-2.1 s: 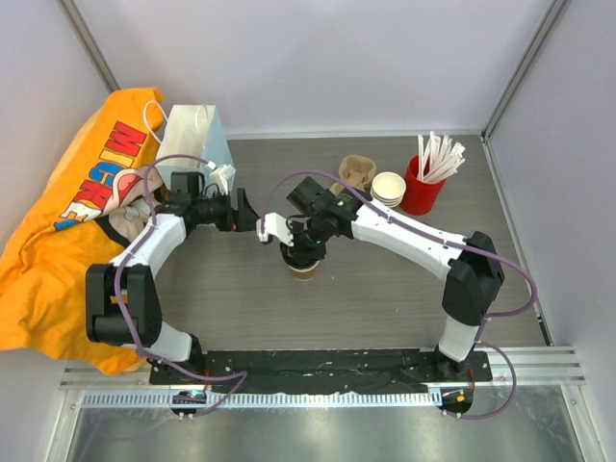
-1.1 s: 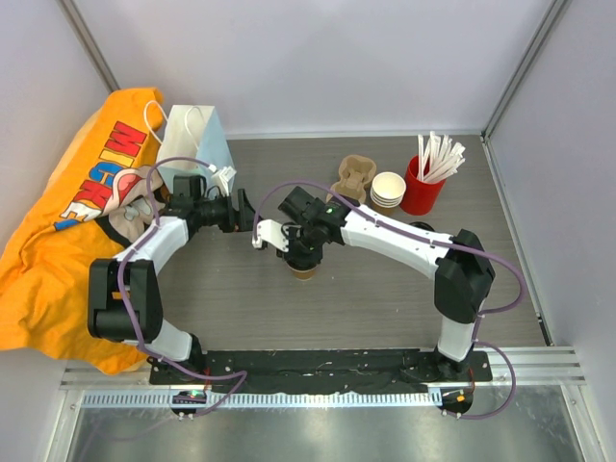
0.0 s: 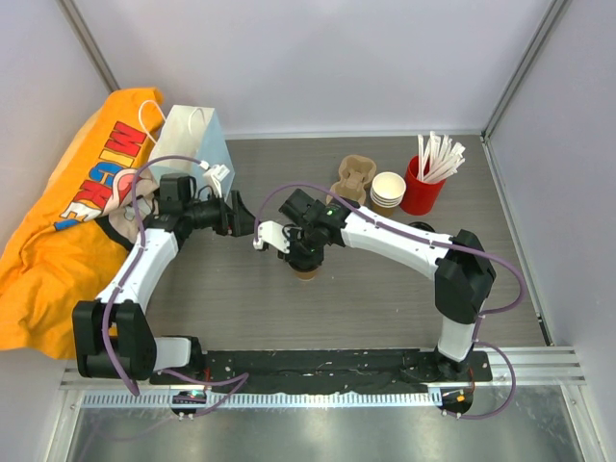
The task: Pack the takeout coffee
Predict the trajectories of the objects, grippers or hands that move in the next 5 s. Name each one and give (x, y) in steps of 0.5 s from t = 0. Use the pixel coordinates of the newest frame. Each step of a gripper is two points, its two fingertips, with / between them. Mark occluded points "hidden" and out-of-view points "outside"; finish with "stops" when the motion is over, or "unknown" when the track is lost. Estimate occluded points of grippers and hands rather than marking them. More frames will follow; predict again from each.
robot's left gripper: (250, 224)/(264, 226) (250, 226)/(265, 228) (251, 228)/(265, 230) (273, 243)/(286, 245) (285, 241)/(298, 242) (287, 246)/(301, 247) stops
robot's right gripper: (303, 265)/(303, 264) (303, 268)/(303, 258) (299, 262)/(299, 245) (330, 237)/(338, 217) (322, 245)/(330, 233) (319, 249)/(328, 240) (317, 250)/(326, 241) (316, 250)/(326, 241) (314, 252)/(324, 243) stops

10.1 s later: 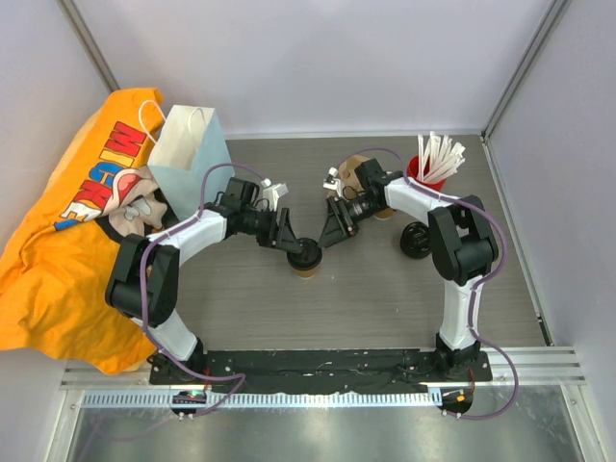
robot's left gripper: (291, 249)/(300, 250) (291, 249)/(300, 250) (291, 249)/(300, 250) (291, 248)/(300, 249) (290, 246)/(300, 245) (289, 243)/(299, 243) (285, 243)/(298, 242) (283, 245)/(300, 244) (271, 238)/(291, 236) (267, 236)/(285, 233) (266, 238)/(284, 236)
robot's right gripper: (319, 246)/(324, 246) (321, 249)/(326, 249) (319, 252)/(323, 253) (320, 247)/(327, 248) (315, 245)/(321, 247) (309, 248)/(317, 249) (304, 245)/(314, 246) (303, 240)/(312, 240) (313, 239)/(322, 238) (310, 244)/(319, 242) (307, 249)/(318, 245)

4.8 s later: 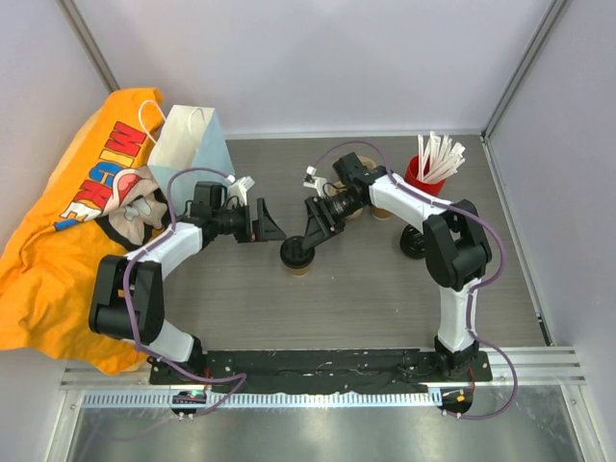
robot's left gripper: (267, 238)/(285, 236) (266, 239)/(283, 237) (267, 241)/(282, 240) (268, 245)/(282, 244) (272, 250)/(285, 249) (267, 239)/(280, 238) (267, 237)/(280, 236) (271, 236)/(288, 235) (277, 239)/(293, 238) (278, 243)/(295, 242) (282, 243)/(294, 243)
robot's right gripper: (305, 247)/(314, 244) (309, 248)/(320, 244) (308, 244)/(320, 238) (304, 237)/(316, 230) (302, 239)/(317, 230) (315, 222)/(327, 213) (323, 228)/(338, 226) (308, 239)/(327, 237) (306, 248)/(323, 246) stops

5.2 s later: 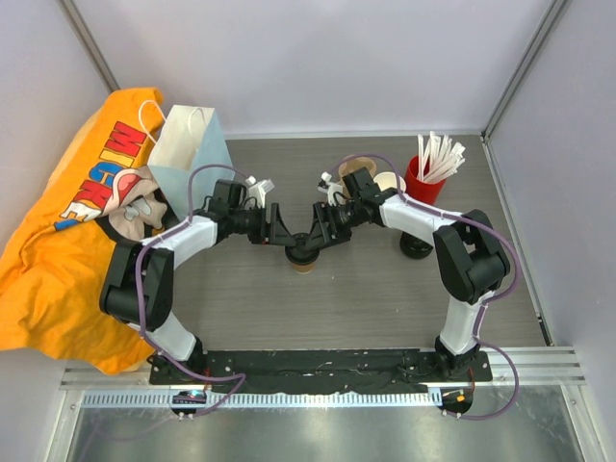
robot's left gripper: (283, 243)/(295, 243) (278, 236)/(293, 236) (270, 239)/(283, 236) (272, 243)/(285, 240) (276, 243)/(288, 241) (280, 243)/(290, 242) (282, 242)/(290, 242) (278, 242)/(290, 241) (276, 242)/(284, 241) (281, 250)/(288, 250) (282, 253)/(288, 253)

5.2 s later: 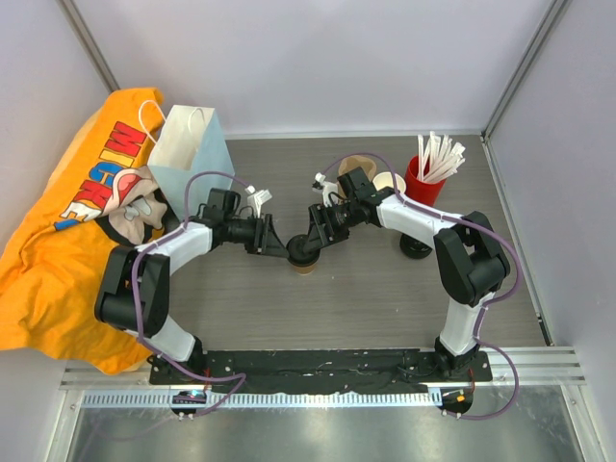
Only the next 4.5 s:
robot's left gripper: (283, 254)/(289, 254) (286, 255)/(290, 255) (290, 253)/(293, 253) (292, 253)/(295, 254) (288, 253)/(297, 254) (289, 253)/(297, 254) (288, 254)/(299, 257) (290, 252)/(301, 256) (290, 246)/(301, 249) (286, 235)/(298, 241)
robot's right gripper: (306, 250)/(318, 247) (306, 250)/(318, 247) (307, 249)/(320, 246) (308, 248)/(320, 244) (309, 248)/(322, 244) (310, 247)/(322, 244) (310, 247)/(323, 243) (310, 247)/(323, 243) (312, 245)/(330, 238) (327, 227)/(346, 210)

